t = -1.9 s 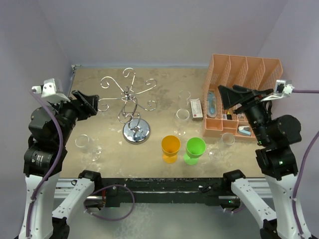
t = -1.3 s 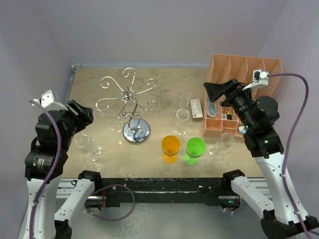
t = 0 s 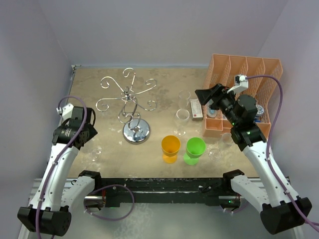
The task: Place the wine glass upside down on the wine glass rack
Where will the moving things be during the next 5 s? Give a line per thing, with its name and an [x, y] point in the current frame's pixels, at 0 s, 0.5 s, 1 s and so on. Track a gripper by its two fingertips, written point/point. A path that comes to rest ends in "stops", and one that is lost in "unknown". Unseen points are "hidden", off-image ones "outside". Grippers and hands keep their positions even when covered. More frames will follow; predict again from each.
clear wine glass: [87, 146] [87, 145] hidden [46, 96] [72, 74] [97, 61] [110, 57] [113, 58] [113, 59] [113, 58] [135, 60]
robot's left gripper: [84, 138]/[90, 133] [87, 139]/[88, 138] [76, 129]/[78, 127] [45, 92]/[46, 90] [62, 71]/[63, 70] [91, 61]/[93, 61] [101, 58]/[102, 58] [104, 60]/[104, 61] [102, 62]/[103, 63] [96, 64]/[101, 69] [87, 71]/[96, 75]
robot's right gripper: [197, 90]/[209, 93] [196, 92]/[208, 94] [197, 92]/[207, 94] [191, 88]/[200, 90] [176, 80]/[181, 79] [151, 62]/[152, 65] [126, 54]/[127, 62] [122, 50]/[122, 54] [119, 51]/[119, 51] [120, 49]/[120, 49] [144, 46]/[144, 46]

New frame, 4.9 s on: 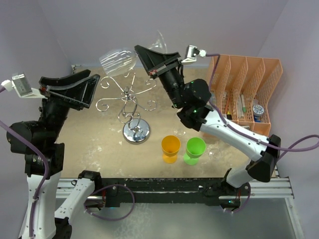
clear wine glass: [129, 57] [160, 73] [172, 76] [173, 70] [171, 66] [165, 74] [157, 83] [154, 88] [152, 91] [151, 93] [151, 97]
robot's left gripper: [89, 69]/[97, 73] [82, 81]/[92, 82] [81, 96]/[92, 92] [80, 89]/[91, 84] [91, 78]/[102, 73] [87, 77]/[99, 72] [88, 78]/[100, 72] [89, 78]/[101, 72] [91, 78]/[102, 72] [95, 78]/[106, 72] [99, 78]/[110, 73]
robot's right gripper: [137, 46]/[137, 46] [169, 58]/[169, 58] [170, 73]/[170, 73] [176, 60]/[176, 59] [170, 60]/[170, 60] [159, 72]/[159, 72] [152, 80]/[152, 80] [148, 85]/[148, 85] [148, 87]/[148, 87] [146, 91]/[146, 91] [147, 96]/[147, 96]

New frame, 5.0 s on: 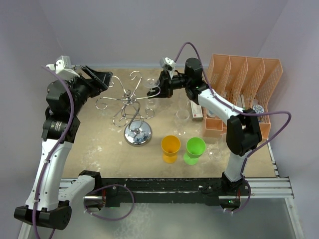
clear wine glass: [151, 98] [151, 102] [152, 105] [154, 107] [155, 110] [156, 112] [158, 113] [157, 111] [157, 107] [158, 106] [161, 108]
chrome wine glass rack: [131, 109] [131, 110] [131, 111] [132, 111] [133, 112] [133, 112] [135, 113] stops
robot's left gripper: [99, 79]/[110, 73] [100, 80]/[111, 74] [97, 81]/[108, 75] [96, 83]/[106, 76] [96, 83]/[106, 76] [95, 83]/[105, 76] [95, 84]/[105, 77] [99, 85]/[110, 79] [109, 74]/[116, 70] [140, 84]/[145, 80] [149, 93]/[153, 88]
robot's right gripper: [147, 96]/[147, 96] [146, 100]/[146, 100] [147, 103]/[147, 103] [149, 104]/[149, 104] [150, 106]/[150, 106] [151, 109]/[151, 109] [153, 111]/[153, 110] [152, 108]/[152, 108] [152, 101]/[152, 101] [154, 100]/[154, 100] [157, 103]/[157, 103]

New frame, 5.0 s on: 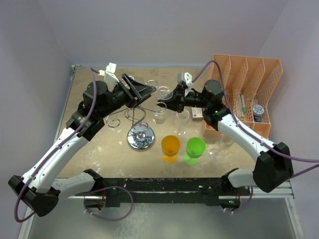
clear wine glass: [161, 109] [162, 112] [162, 114] [158, 115] [156, 115] [152, 118] [152, 119] [154, 118] [157, 117] [164, 121] [158, 120]
robot's left gripper: [150, 94]/[154, 89] [154, 95]/[156, 91] [157, 96]/[158, 94] [156, 98]/[157, 98] [152, 100]/[152, 99] [148, 103]/[149, 102] [152, 108]/[152, 107] [158, 105]/[158, 105] [155, 101]/[156, 101] [148, 102]/[151, 100] [137, 100]/[145, 97]
robot's right gripper: [157, 103]/[157, 103] [158, 108]/[158, 108] [158, 110]/[158, 110] [158, 112]/[158, 107] [163, 104]/[167, 97] [167, 102]/[173, 94] [168, 102]/[174, 94] [169, 102]/[176, 94] [170, 102]/[177, 93] [171, 101]/[179, 92] [181, 93]/[191, 90]

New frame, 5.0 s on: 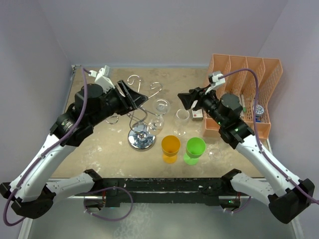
tall clear wine glass: [181, 121] [181, 121] [181, 121] [182, 121] [183, 117] [184, 112] [187, 96] [191, 78] [184, 66] [174, 64] [170, 65]
robot's left gripper: [138, 101]/[146, 98] [100, 93]/[110, 91] [98, 97]/[110, 96] [105, 95]/[116, 96] [110, 94]/[121, 95] [114, 91]/[125, 92] [118, 85]/[128, 86] [129, 81]/[139, 82] [157, 70]/[161, 67] [155, 57]/[156, 52] [156, 54]/[158, 50]
robot's right gripper: [179, 94]/[189, 90] [185, 94]/[195, 94] [187, 108]/[194, 108] [186, 115]/[189, 114] [188, 116]/[188, 116] [191, 107]/[192, 107] [200, 94]/[201, 94] [207, 81]/[207, 82] [201, 67]/[201, 67] [191, 69]/[191, 69] [187, 70]/[187, 70]

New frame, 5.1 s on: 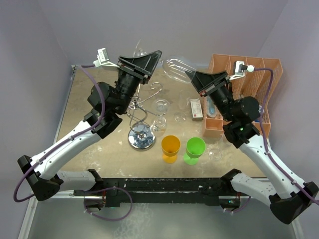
tall clear wine glass: [169, 65] [167, 64] [163, 58] [159, 53] [156, 49] [149, 50] [145, 55] [142, 60] [141, 60] [142, 56] [141, 55]
robot's left gripper: [158, 54]/[159, 51] [159, 53]/[159, 53] [159, 50]/[159, 50] [157, 37]/[158, 37] [160, 37]/[161, 37] [151, 43]/[152, 43] [145, 49]/[146, 49] [143, 51]/[144, 52] [140, 51]/[144, 53] [121, 53]/[135, 55] [130, 55]/[137, 51]
robot's right gripper: [186, 70]/[186, 70] [182, 70]/[182, 70] [184, 78]/[187, 78] [189, 76]/[198, 73] [176, 57]/[183, 53] [155, 38]/[160, 39] [151, 39]/[153, 40] [149, 42]/[149, 42] [146, 44]/[146, 44] [147, 41]/[147, 41] [144, 42]/[144, 42]

